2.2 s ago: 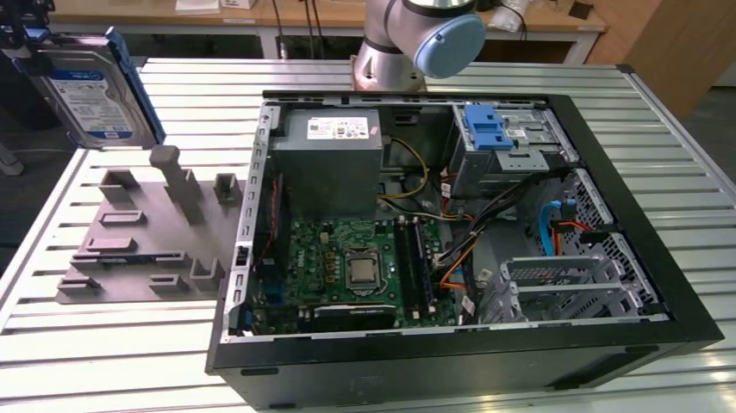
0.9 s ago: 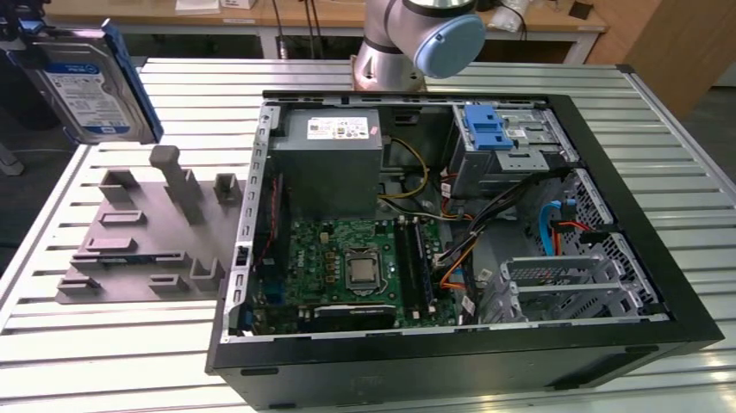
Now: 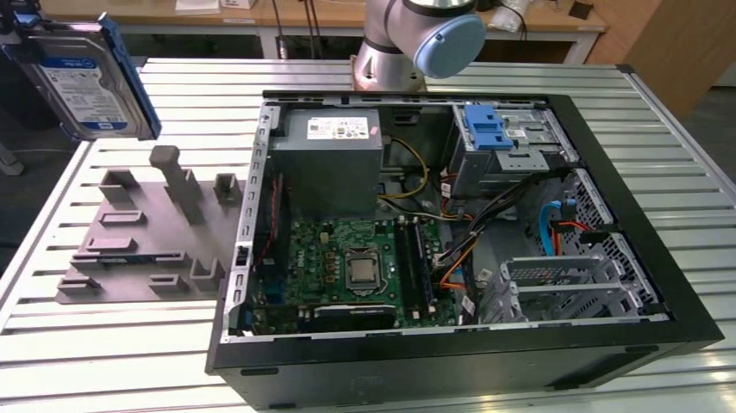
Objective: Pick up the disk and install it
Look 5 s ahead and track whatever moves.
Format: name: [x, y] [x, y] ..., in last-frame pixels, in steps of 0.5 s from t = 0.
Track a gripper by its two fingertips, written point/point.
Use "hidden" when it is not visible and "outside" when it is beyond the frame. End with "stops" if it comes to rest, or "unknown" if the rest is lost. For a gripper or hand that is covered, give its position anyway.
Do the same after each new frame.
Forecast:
hard disk in blue caddy: [87, 81] [86, 78] [84, 75] [82, 70] [79, 66] [76, 61] [74, 55] [71, 49] [68, 44] [65, 38] [63, 33]
gripper: [50, 50]/[38, 63] [47, 46]/[35, 59] [45, 43]/[32, 55] [42, 38]/[29, 51] [39, 33]/[26, 46] [35, 27]/[22, 40] [32, 21]/[18, 34] [27, 15]/[13, 27] [23, 8]/[8, 20] [18, 1]/[3, 13] outside

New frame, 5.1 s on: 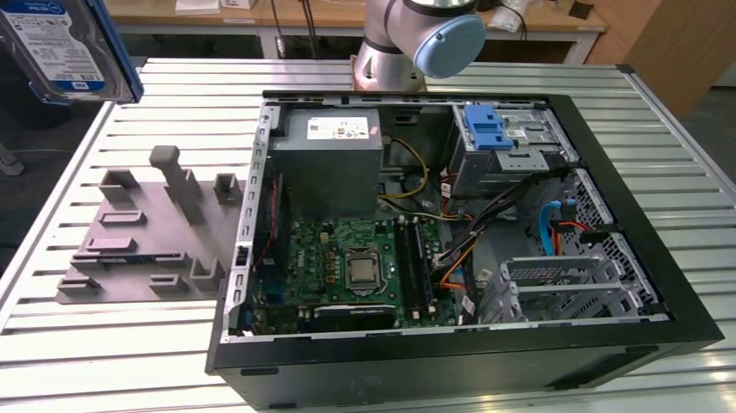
hard disk in blue caddy: [62, 32] [61, 33] [59, 37] [55, 42] [54, 47] [53, 51] [56, 52] [58, 54] [56, 58] [58, 60] [64, 61]
gripper: outside outside outside [4, 4]/outside outside outside [4, 11]/outside [4, 13]/outside outside [1, 20]/outside [8, 20]/outside

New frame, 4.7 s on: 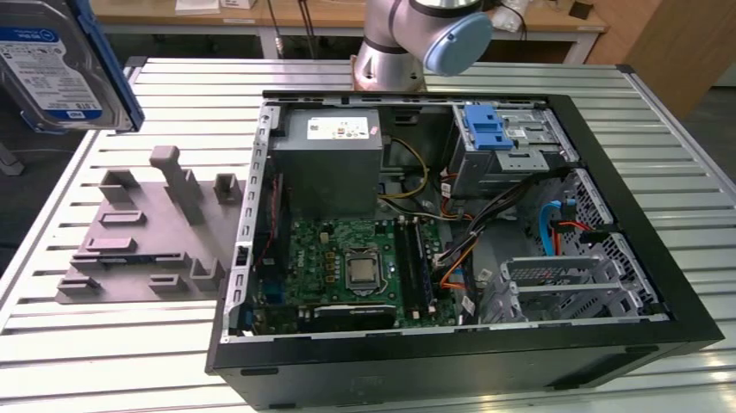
hard disk in blue caddy: [60, 61] [66, 61] [74, 61] [83, 61] [93, 61] [102, 61] [112, 62] [123, 62] [134, 62] [145, 62] [155, 62]
gripper: [4, 20]/outside [11, 20]/outside [20, 20]/[4, 35] [30, 21]/[14, 35] [40, 21]/[24, 35] [51, 21]/[36, 35] [62, 21]/[48, 35] [73, 21]/[60, 36] [84, 22]/[71, 36] [96, 22]/[83, 36] [109, 22]/[98, 36]

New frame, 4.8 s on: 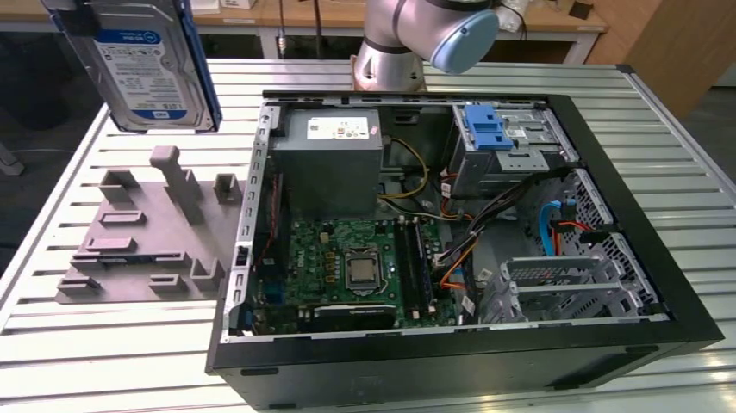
hard disk in blue caddy: [149, 62] [163, 62] [176, 62] [190, 63] [202, 63] [215, 64] [228, 64] [240, 64] [252, 64] [264, 64] [276, 64]
gripper: [104, 22]/[92, 36] [118, 23]/[107, 37] [133, 23]/[123, 37] [148, 24]/[138, 38] [162, 24]/[153, 38] [177, 24]/[168, 39] [190, 25]/[182, 39] [203, 25]/[196, 39] [216, 25]/[210, 39] [230, 26]/[224, 39] [243, 26]/[238, 40]

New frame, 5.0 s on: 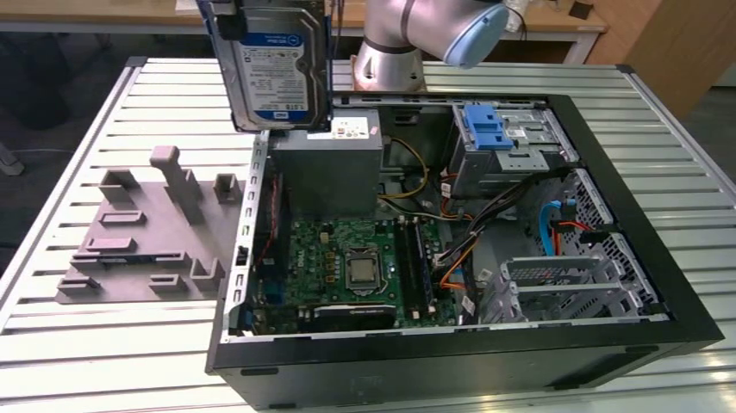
hard disk in blue caddy: [276, 64] [287, 65] [299, 65] [307, 65] [311, 66] [311, 68] [316, 69] [326, 70] [336, 71] [346, 72] [361, 73]
gripper: [243, 26]/[238, 40] [256, 26]/[252, 40] [269, 26]/[266, 40] [279, 26]/[276, 40] [280, 26]/[277, 40] [280, 28]/[277, 41] [280, 32]/[277, 46] [286, 34]/[283, 48] [298, 34]/[296, 49] [316, 36]/[314, 50] [331, 37]/[331, 51]

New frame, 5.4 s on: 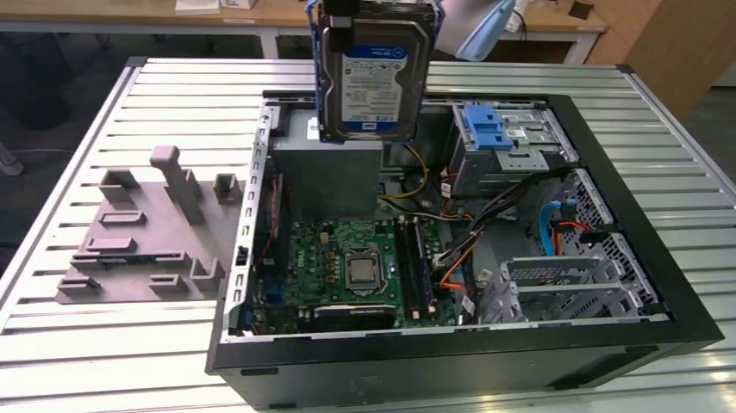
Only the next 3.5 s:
hard disk in blue caddy: [373, 73] [393, 75] [406, 76] [409, 76] [413, 77] [415, 78] [417, 82] [418, 86]
gripper: [343, 37]/[343, 52] [361, 39]/[362, 53] [379, 40]/[381, 54] [385, 41]/[387, 55] [386, 41]/[388, 55] [386, 41]/[388, 55] [386, 42]/[389, 57] [387, 48]/[390, 63]

